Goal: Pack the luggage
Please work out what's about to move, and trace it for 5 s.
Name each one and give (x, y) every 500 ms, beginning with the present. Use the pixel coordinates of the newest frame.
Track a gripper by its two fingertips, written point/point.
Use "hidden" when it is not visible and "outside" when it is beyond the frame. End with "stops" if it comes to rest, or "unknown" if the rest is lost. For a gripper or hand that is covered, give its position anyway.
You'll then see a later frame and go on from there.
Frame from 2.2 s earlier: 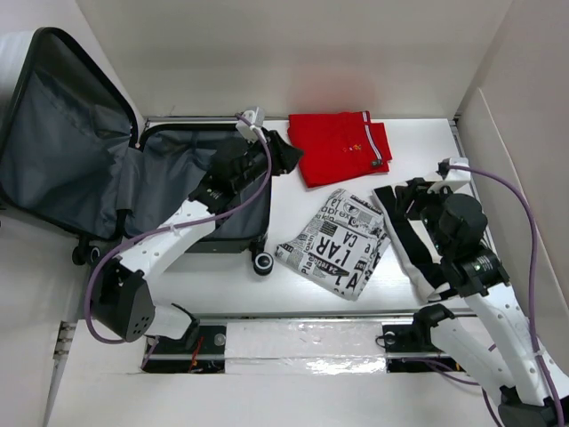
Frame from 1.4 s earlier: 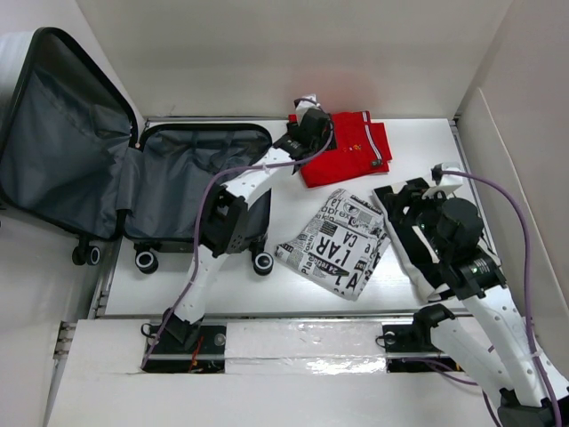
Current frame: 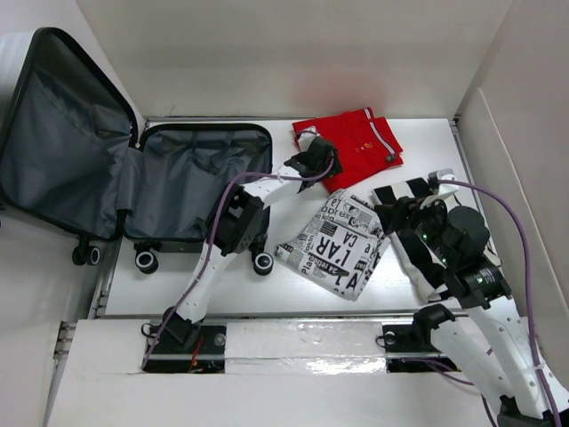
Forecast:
red folded shirt: (349, 148) (351, 148) (353, 148) (350, 146) (311, 147) (245, 157) (218, 178) (212, 182) stops
newspaper-print garment: (339, 246) (339, 246) (339, 246) (339, 246) (339, 246) (339, 246) (339, 246) (339, 246) (339, 246) (333, 233) (337, 211)
robot's left gripper: (314, 175)/(335, 168) (309, 163)/(319, 157) (317, 161)/(324, 157) (323, 158)/(324, 158) (289, 122)/(290, 122) (204, 165)/(205, 164) (177, 189)/(178, 189) (160, 175)/(177, 162) (244, 138)/(244, 138) (253, 180)/(253, 180) (274, 198)/(275, 197)
robot's right gripper: (375, 204)/(398, 198) (371, 203)/(393, 197) (365, 201)/(387, 194) (365, 198)/(386, 190) (356, 200)/(375, 195) (352, 204)/(370, 200) (351, 208)/(369, 204) (358, 210)/(358, 210) (327, 261)/(329, 260) (302, 252)/(305, 251) (319, 199)/(323, 199)

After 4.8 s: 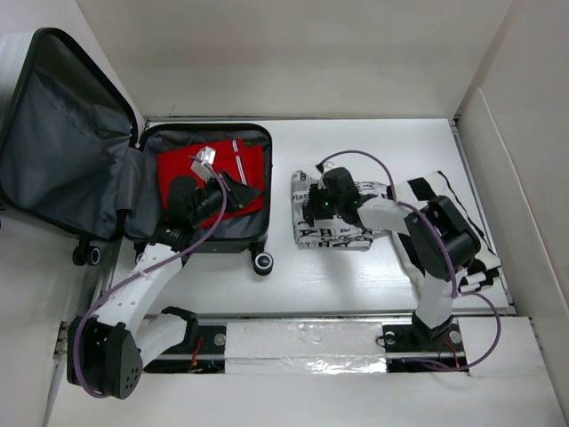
newspaper-print garment: (336, 213) (338, 210) (338, 210) (339, 210) (340, 201) (311, 175) (209, 176) (207, 181) (202, 182) stops
black-and-white striped garment: (436, 235) (436, 235) (436, 235) (436, 235) (437, 235) (437, 235) (437, 235) (437, 235) (437, 235) (426, 230) (386, 209)
robot's left gripper: (258, 189)/(258, 189) (284, 190)/(292, 188) (291, 197)/(305, 195) (297, 202)/(313, 199) (311, 199)/(312, 199) (307, 136)/(309, 136) (171, 174)/(172, 173) (168, 188)/(181, 174) (278, 177)/(292, 176) (306, 213)/(320, 215) (299, 214)/(316, 217)
robot's right gripper: (306, 210)/(310, 210) (323, 194)/(333, 193) (371, 195)/(384, 193) (367, 211)/(379, 208) (367, 209)/(379, 206) (371, 204)/(383, 202) (364, 207)/(378, 204) (376, 207)/(377, 207) (390, 222)/(411, 230) (394, 210)/(396, 211) (331, 185)/(344, 186)

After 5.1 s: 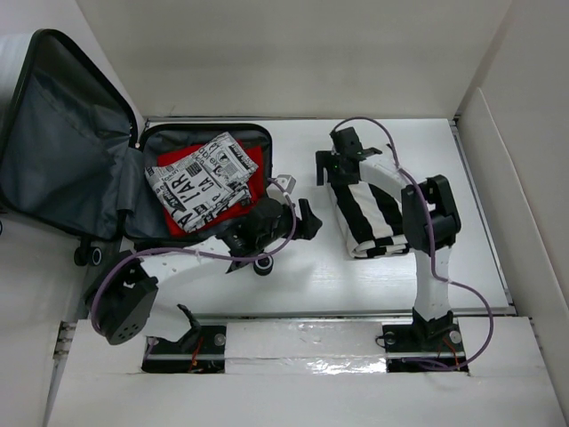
black-and-white striped garment: (373, 203) (373, 203) (373, 203) (359, 198) (299, 178) (227, 166) (207, 178) (201, 181) stops
space-print wheeled suitcase: (124, 160) (124, 160) (124, 160) (124, 160) (124, 160) (124, 160) (124, 160) (124, 160) (124, 160) (135, 160) (151, 160)
robot's left gripper: (300, 219)/(318, 221) (334, 216)/(335, 216) (335, 201)/(352, 198) (350, 200)/(350, 200) (284, 127)/(285, 127) (183, 176)/(183, 176) (162, 181)/(162, 181) (148, 199)/(156, 190) (109, 181)/(109, 181) (75, 244)/(82, 225) (62, 226)/(65, 218)
robot's right gripper: (320, 182)/(343, 182) (378, 182)/(380, 182) (371, 197)/(391, 195) (371, 199)/(390, 194) (372, 207)/(391, 202) (368, 209)/(387, 205) (365, 211)/(380, 206) (327, 217)/(343, 207) (332, 213)/(332, 213) (330, 215)/(331, 214) (321, 226)/(322, 225)

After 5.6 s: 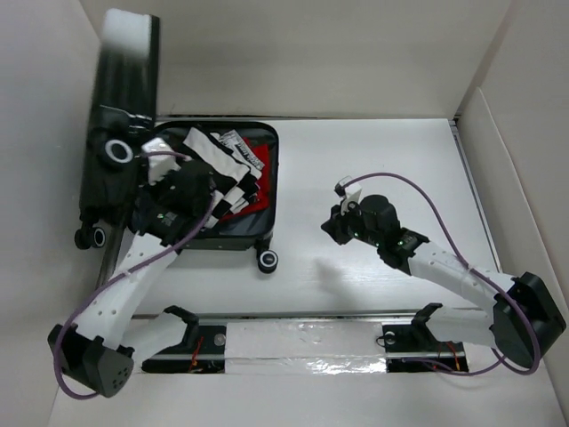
space-print wheeled suitcase: (170, 159) (188, 172) (197, 179) (201, 179) (205, 179) (205, 179) (205, 179) (205, 179) (218, 182) (250, 185) (265, 185)
robot's left gripper: (145, 187)/(145, 187) (264, 242)/(279, 247) (147, 145)/(153, 139) (99, 186)/(101, 183) (116, 170)/(117, 167) (202, 168)/(208, 164) (152, 163)/(163, 153) (140, 162)/(153, 150) (140, 164)/(154, 152) (152, 177)/(163, 167) (148, 141)/(160, 127)
robot's right gripper: (320, 226)/(322, 225) (325, 219)/(330, 217) (330, 216)/(330, 216) (330, 216)/(330, 216) (330, 215)/(330, 215) (338, 210)/(339, 210) (273, 262)/(287, 238) (244, 256)/(260, 242) (261, 241)/(270, 235) (347, 197)/(359, 193) (370, 181)/(392, 176)

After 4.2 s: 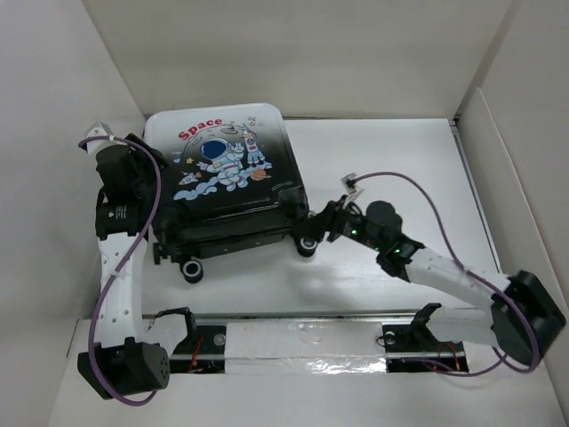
space-print wheeled suitcase: (225, 183) (263, 186) (266, 184) (261, 183) (276, 189) (324, 197) (324, 197) (307, 186) (299, 177) stops
robot's left gripper: (142, 164)/(155, 153) (157, 181)/(168, 171) (150, 127)/(161, 114) (175, 149)/(185, 139) (191, 198)/(197, 190) (234, 241)/(241, 237) (235, 239)/(245, 235) (238, 241)/(245, 238) (247, 241)/(253, 238) (248, 242)/(255, 239) (258, 243)/(258, 243)
robot's right gripper: (297, 221)/(307, 216) (363, 179)/(376, 178) (380, 194)/(382, 194) (347, 208)/(347, 208) (348, 151)/(348, 151) (310, 133)/(324, 128) (430, 213)/(430, 213) (398, 191)/(398, 191) (385, 163)/(385, 163) (374, 210)/(374, 210) (351, 249)/(358, 243)

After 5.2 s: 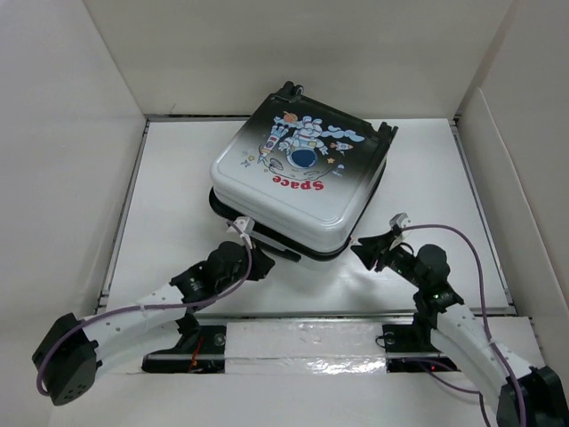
space-print wheeled suitcase: (300, 174) (300, 174) (298, 174) (299, 174) (304, 170) (311, 166) stops
robot's left gripper: (271, 260)/(271, 260) (282, 264)/(282, 264) (287, 261)/(287, 261) (297, 256)/(297, 256) (303, 249)/(303, 249) (320, 241)/(322, 242) (265, 243)/(272, 242) (260, 244)/(272, 243) (266, 243)/(277, 242) stops
robot's right gripper: (349, 246)/(356, 240) (343, 244)/(350, 236) (344, 241)/(348, 236) (342, 242)/(342, 242) (336, 257)/(336, 257) (299, 276)/(299, 276) (346, 259)/(350, 258) (364, 242)/(378, 239) (351, 242)/(362, 236) (349, 243)/(361, 235) (347, 244)/(356, 239)

